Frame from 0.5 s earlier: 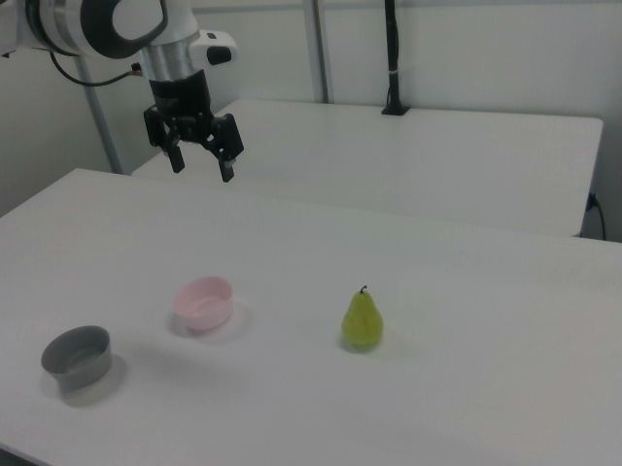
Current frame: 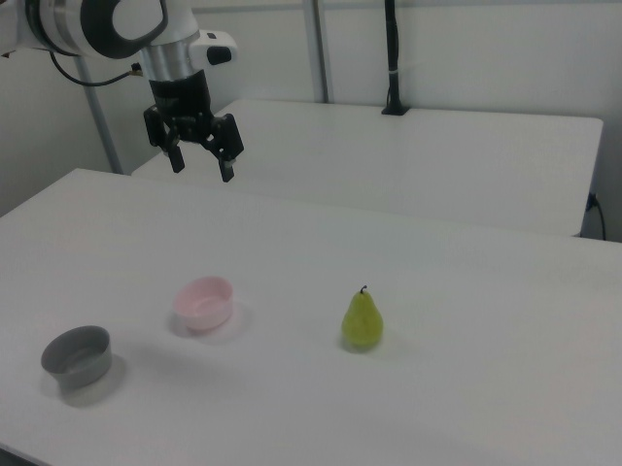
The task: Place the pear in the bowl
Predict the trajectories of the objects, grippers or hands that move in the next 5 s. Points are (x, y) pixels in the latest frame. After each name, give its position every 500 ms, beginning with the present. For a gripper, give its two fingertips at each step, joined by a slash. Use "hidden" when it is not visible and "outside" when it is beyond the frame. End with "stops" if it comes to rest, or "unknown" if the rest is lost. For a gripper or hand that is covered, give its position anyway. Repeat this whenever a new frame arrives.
green pear: (363, 321) (363, 321) (363, 321) (363, 321) (363, 321) (363, 321) (363, 320) (363, 320) (352, 291) (338, 254) (289, 216)
gripper: (228, 179)/(183, 172) (229, 179)/(184, 172) (253, 182)/(202, 178) (300, 183)/(248, 183) (354, 240)/(304, 238) (373, 287)/(325, 284) (382, 307)/(336, 304) (381, 321)/(348, 320) (382, 315)/(349, 313) (361, 265)/(325, 263) (319, 218)/(284, 215)

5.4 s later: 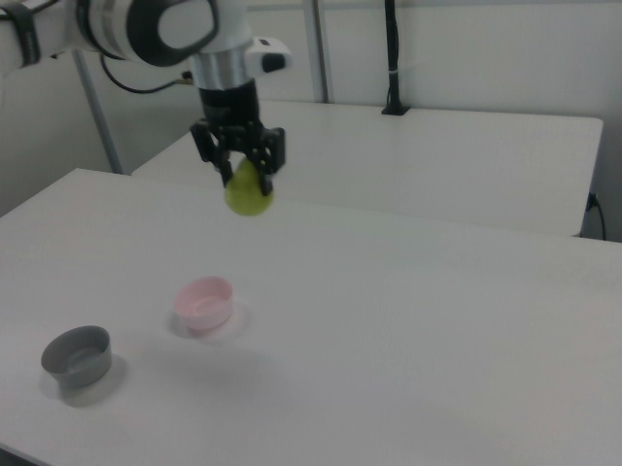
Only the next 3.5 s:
green pear: (249, 187) (230, 215) (212, 242) (200, 264) (198, 279) (195, 293) (196, 299) (199, 298)
gripper: (266, 192)/(232, 186) (212, 207)/(179, 202) (214, 249)/(183, 244) (216, 273)/(187, 267) (215, 286)/(187, 280) (216, 291)/(188, 285) (222, 281)/(184, 272) (229, 231)/(190, 221)

